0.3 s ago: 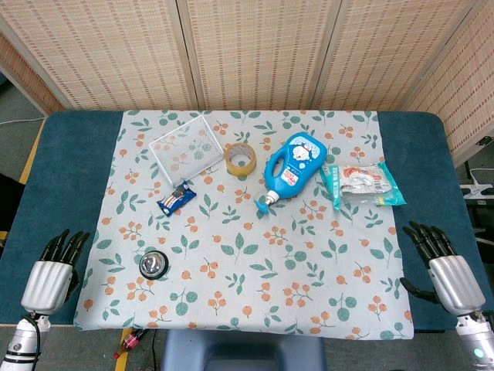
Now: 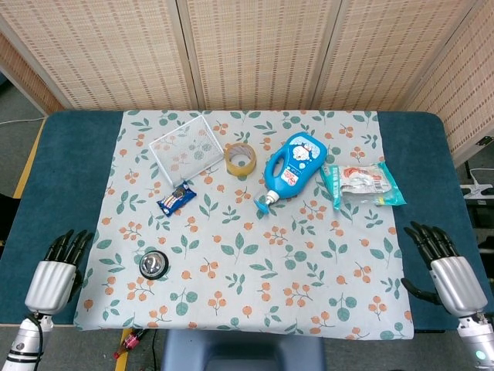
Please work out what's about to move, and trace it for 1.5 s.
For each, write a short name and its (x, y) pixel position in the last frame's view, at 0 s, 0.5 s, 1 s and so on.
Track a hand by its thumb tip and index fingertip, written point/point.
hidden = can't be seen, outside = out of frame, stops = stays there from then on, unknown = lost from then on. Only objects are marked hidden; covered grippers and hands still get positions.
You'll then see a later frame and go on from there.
left robot hand: (78, 271)/(93, 233) (120, 279)/(141, 245) (159, 279)/(180, 250) (161, 280)/(180, 252)

